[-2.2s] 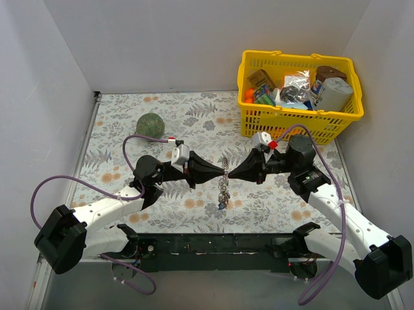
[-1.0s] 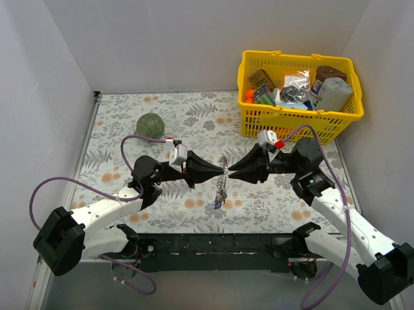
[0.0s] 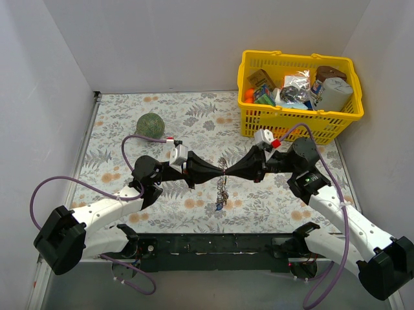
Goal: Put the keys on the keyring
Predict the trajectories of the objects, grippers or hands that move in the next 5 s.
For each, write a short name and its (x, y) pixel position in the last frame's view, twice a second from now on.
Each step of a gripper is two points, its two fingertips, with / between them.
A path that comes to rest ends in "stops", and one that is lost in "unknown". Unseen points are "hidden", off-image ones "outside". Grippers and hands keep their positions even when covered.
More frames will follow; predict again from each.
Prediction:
metal keyring disc with tagged keys: (223, 180) (223, 179) (225, 180) (227, 181) (228, 180) (228, 180) (227, 178) (226, 172) stops
robot's left gripper: (224, 171)/(224, 172) (225, 159)/(226, 168) (225, 164)/(226, 175) (226, 172)/(227, 178) (229, 171)/(229, 173) (229, 172)/(230, 173) (227, 171)/(227, 172) (223, 162)/(223, 163) stops
robot's right gripper: (224, 171)/(224, 171) (225, 169)/(225, 169) (227, 170)/(227, 170) (229, 172)/(229, 172) (229, 172)/(229, 172) (229, 171)/(229, 171) (229, 169)/(231, 161) (230, 167)/(232, 157) (232, 169)/(233, 157) (230, 166)/(230, 163) (230, 165)/(230, 165)

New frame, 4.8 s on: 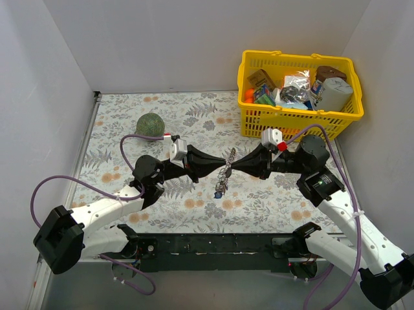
metal keyring disc with tagged keys: (226, 170) (226, 171) (225, 172) (225, 173) (225, 174) (225, 175) (224, 176) (225, 178) (227, 179) stops
robot's left gripper: (226, 160)/(226, 162) (226, 160)/(226, 162) (226, 161)/(226, 162) (226, 161)/(226, 162) (227, 161)/(227, 162) (227, 161)/(227, 162) (226, 163)/(227, 165) (224, 157)/(227, 170) (226, 166)/(226, 176) (228, 169)/(229, 174) (229, 173)/(229, 174)
robot's right gripper: (230, 165)/(230, 165) (230, 165)/(230, 165) (232, 169)/(233, 160) (230, 169)/(230, 162) (228, 165)/(228, 162) (227, 163)/(227, 163) (227, 165)/(227, 165) (227, 168)/(227, 168) (227, 171)/(227, 171) stops

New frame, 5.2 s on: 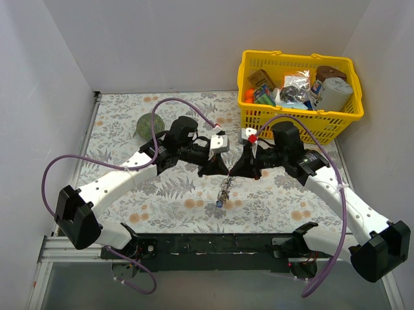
metal keyring disc with tagged keys: (227, 182) (226, 180) (224, 175) (223, 170) (224, 169) (226, 171) (224, 171) (223, 171) (224, 173) stops
robot's left gripper: (229, 173)/(229, 174) (227, 171)/(228, 173) (224, 162)/(224, 163) stops
robot's right gripper: (228, 173)/(228, 173) (231, 163)/(234, 154) (231, 162)/(236, 150) (232, 166)/(234, 153) (232, 167)/(232, 160) (231, 160)/(231, 160) (231, 161)/(231, 161) (230, 162)/(230, 162) (230, 165)/(231, 160) (233, 169)/(234, 156) (230, 169)/(230, 159)

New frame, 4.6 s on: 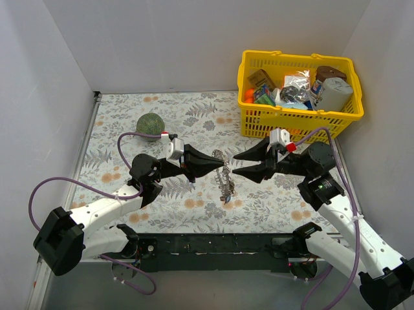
metal keyring disc with tagged keys: (224, 174) (224, 174) (224, 174) (224, 174) (225, 178) (225, 181) (224, 181) (222, 181) (223, 180) (229, 172) (234, 159)
robot's left gripper: (224, 161)/(224, 163) (224, 161)/(224, 163) (224, 163)/(224, 164) (226, 157)/(227, 165) (227, 156)/(227, 166) (227, 169)/(227, 171) (226, 170)/(226, 172) (224, 172)/(224, 173) (224, 169)/(225, 171) (233, 163)/(233, 164) (236, 147)/(237, 147)
robot's right gripper: (232, 169)/(233, 157) (228, 167)/(228, 160) (227, 164)/(227, 164) (226, 163)/(226, 163) (226, 168)/(226, 168) (227, 170)/(227, 170) (228, 168)/(229, 160) (231, 165)/(237, 147) (231, 164)/(237, 146) (231, 165)/(237, 147) (232, 168)/(238, 149)

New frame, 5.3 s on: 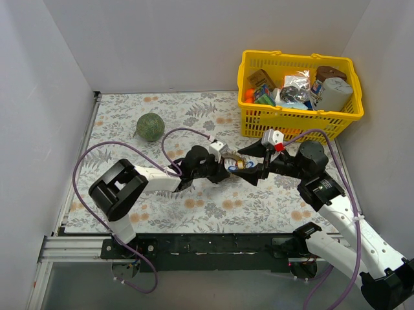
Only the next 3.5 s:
metal keyring disc with tagged keys: (232, 164) (227, 174) (225, 177) (222, 181) stops
robot's left gripper: (229, 174)/(230, 175) (225, 184)/(226, 185) (215, 183)/(223, 191) (212, 173)/(226, 187) (215, 171)/(228, 186) (208, 166)/(223, 178) (182, 159)/(198, 158) (165, 146)/(183, 144)
robot's right gripper: (232, 170)/(237, 152) (231, 170)/(237, 151) (231, 170)/(236, 152) (230, 170)/(235, 151) (229, 165)/(237, 149) (240, 156)/(255, 146) (250, 158)/(267, 153) (259, 156)/(278, 155)

